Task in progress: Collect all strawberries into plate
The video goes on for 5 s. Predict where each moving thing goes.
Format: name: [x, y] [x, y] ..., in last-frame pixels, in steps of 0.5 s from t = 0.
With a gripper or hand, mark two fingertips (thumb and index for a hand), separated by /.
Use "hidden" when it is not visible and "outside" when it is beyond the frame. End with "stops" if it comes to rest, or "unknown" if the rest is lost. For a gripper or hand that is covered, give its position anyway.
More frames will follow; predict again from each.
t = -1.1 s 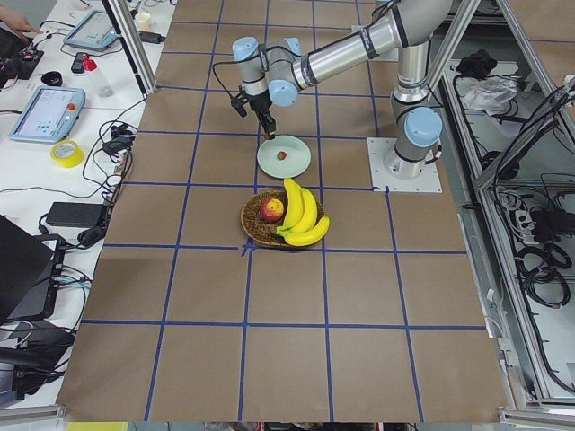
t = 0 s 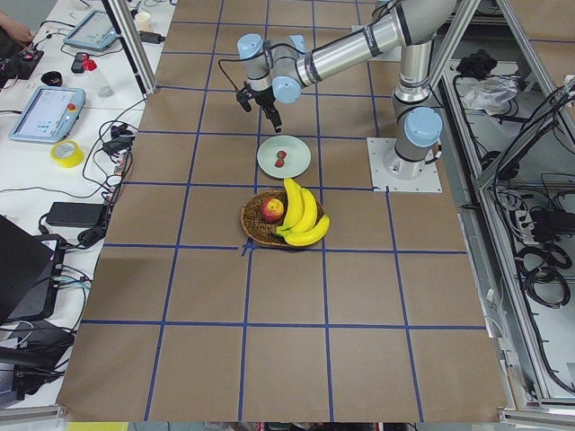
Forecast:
red strawberry: hidden hidden hidden [271, 96] [271, 97] [267, 101] [264, 105] [273, 128] [283, 153] [287, 162] [287, 162]
human hand: outside outside outside [31, 41]/[44, 33] [31, 41]/[42, 34] [31, 40]/[44, 33] [31, 39]/[47, 32] [34, 35]/[47, 30] stops
robot's left gripper: [279, 132]/[270, 119] [273, 101]/[262, 86] [278, 97]/[268, 83] [279, 100]/[272, 90] [276, 98]/[273, 93] [269, 101]/[266, 96] [271, 120]/[268, 116] [279, 137]/[276, 132] [272, 127]/[266, 113] [261, 88]/[255, 70] [266, 68]/[266, 49]

